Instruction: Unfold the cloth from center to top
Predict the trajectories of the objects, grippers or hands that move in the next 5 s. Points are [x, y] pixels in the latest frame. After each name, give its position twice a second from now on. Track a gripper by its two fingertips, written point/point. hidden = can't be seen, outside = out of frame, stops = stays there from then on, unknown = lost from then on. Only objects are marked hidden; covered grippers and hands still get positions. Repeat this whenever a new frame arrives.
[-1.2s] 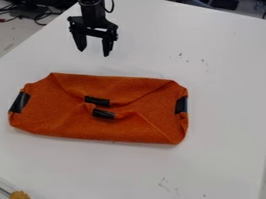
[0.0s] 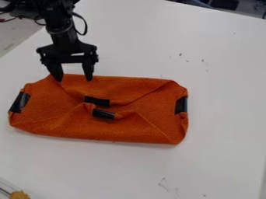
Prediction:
orange cloth with black tape: [100, 108] [100, 108] [100, 108] [101, 108] [101, 108] [100, 109] [101, 109] [103, 109] [102, 107] [101, 104] [105, 101]
black robot gripper: [59, 81]/[89, 81] [67, 89]/[97, 87] [72, 98]/[101, 97] [75, 104]/[98, 103] [76, 104]/[95, 103] [72, 105]/[96, 104] [71, 104]/[99, 103] [74, 102]/[102, 102] [84, 88]/[104, 88] [95, 70]/[106, 71] [101, 58]/[105, 58]

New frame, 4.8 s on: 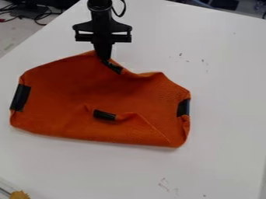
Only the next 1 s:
orange cloth with black tape: [101, 102] [106, 97] [106, 93]

